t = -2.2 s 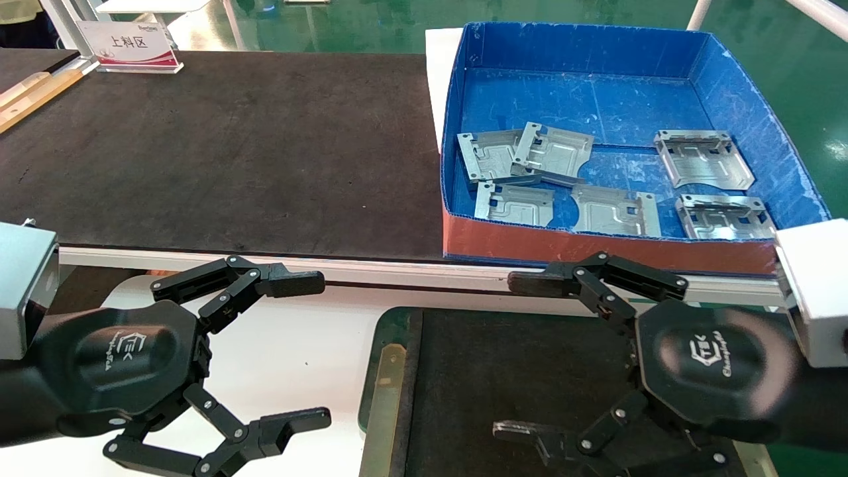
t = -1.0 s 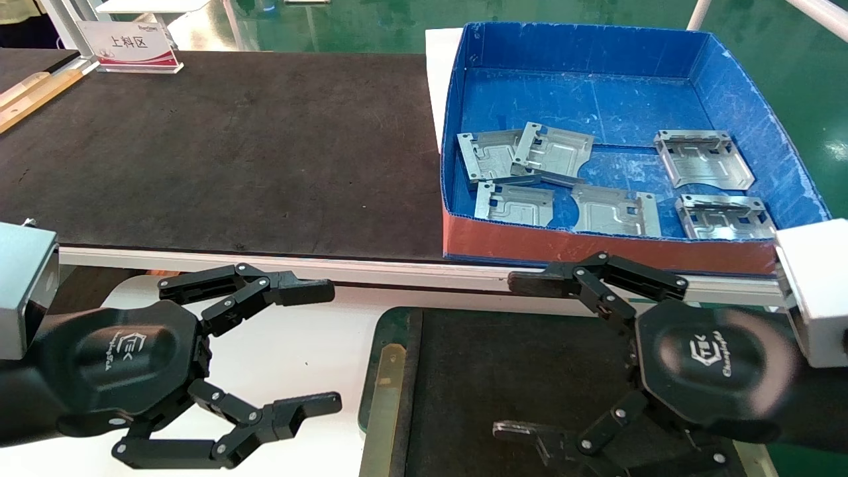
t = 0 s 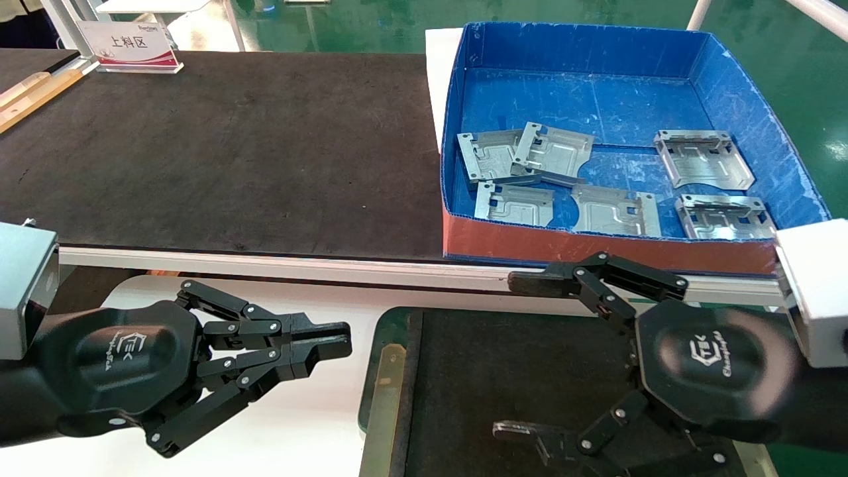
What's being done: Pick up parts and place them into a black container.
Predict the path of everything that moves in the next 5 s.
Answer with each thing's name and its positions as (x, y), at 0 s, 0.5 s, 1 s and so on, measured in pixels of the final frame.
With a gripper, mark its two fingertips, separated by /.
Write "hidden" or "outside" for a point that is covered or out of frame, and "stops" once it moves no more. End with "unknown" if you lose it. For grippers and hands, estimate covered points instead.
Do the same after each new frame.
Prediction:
robot's left gripper: (322, 345)/(322, 326) (323, 338)/(323, 333) (323, 341)/(322, 330) (320, 358)/(319, 316) (310, 384)/(308, 296) (301, 398)/(300, 288) stops
robot's right gripper: (519, 421)/(523, 305) (519, 421)/(523, 305) (519, 421)/(523, 305) (516, 353)/(529, 262) (550, 184)/(582, 139) (589, 123)/(630, 97) (628, 120)/(674, 102) (651, 140)/(699, 128) (648, 160)/(695, 155) (649, 158)/(695, 155) (652, 160)/(687, 158)

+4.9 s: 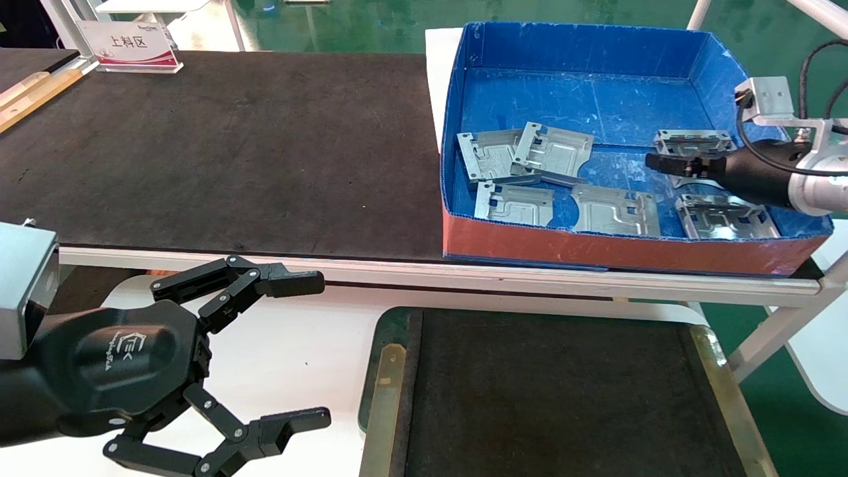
stamped metal bracket: (704, 159) (704, 159) (700, 154) (683, 136) (658, 110) (609, 125) (546, 196) (504, 355) (500, 419) (485, 401) (474, 385)
robot's right gripper: (651, 159)/(690, 157) (656, 161)/(676, 159) (665, 158)/(671, 157) (666, 137)/(668, 137) (649, 110)/(651, 110) (623, 107)/(624, 106) (569, 195)/(570, 193) (517, 385)/(518, 381) (499, 454)/(499, 450) (476, 438)/(476, 435) (463, 425)/(463, 421)

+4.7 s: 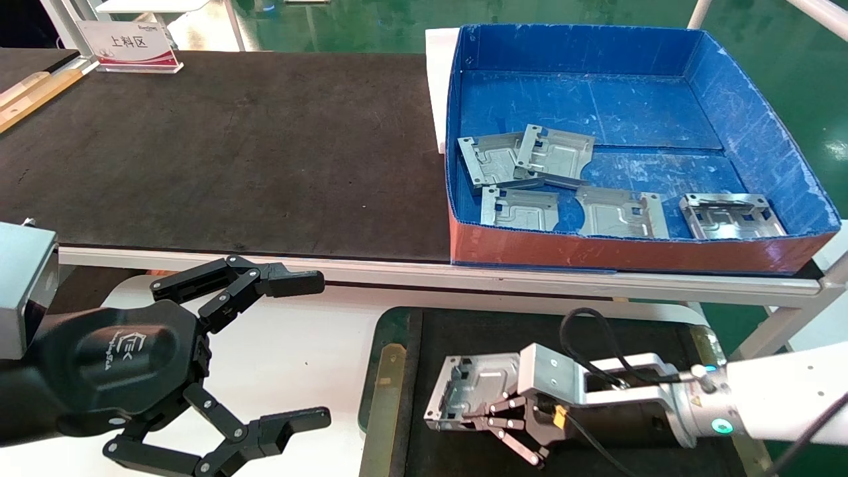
stamped metal bracket: (477, 391) (472, 382) (469, 374) (466, 368) stops
robot's right gripper: (467, 432)/(468, 428) (463, 420)/(464, 417) (460, 409)/(461, 406) (458, 403)/(458, 400) (456, 401)/(456, 398) (456, 407)/(456, 404) (462, 407)/(462, 404) (463, 404)/(463, 401) (460, 398)/(460, 391) (453, 392)/(452, 365) (473, 358)/(476, 298)

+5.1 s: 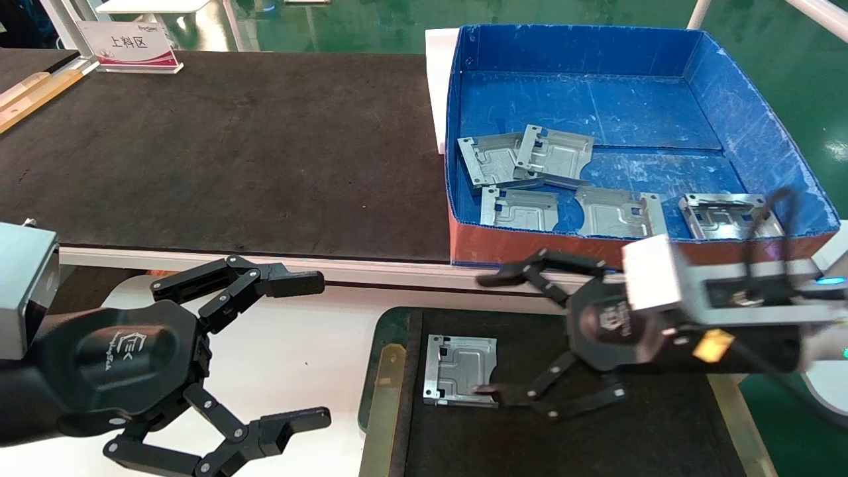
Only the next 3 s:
robot's right gripper: (481, 358)/(484, 290) (505, 343)/(511, 261) (503, 354)/(508, 267) (505, 368)/(510, 275) (510, 387)/(515, 286) (517, 413)/(521, 300) (520, 425)/(524, 307)

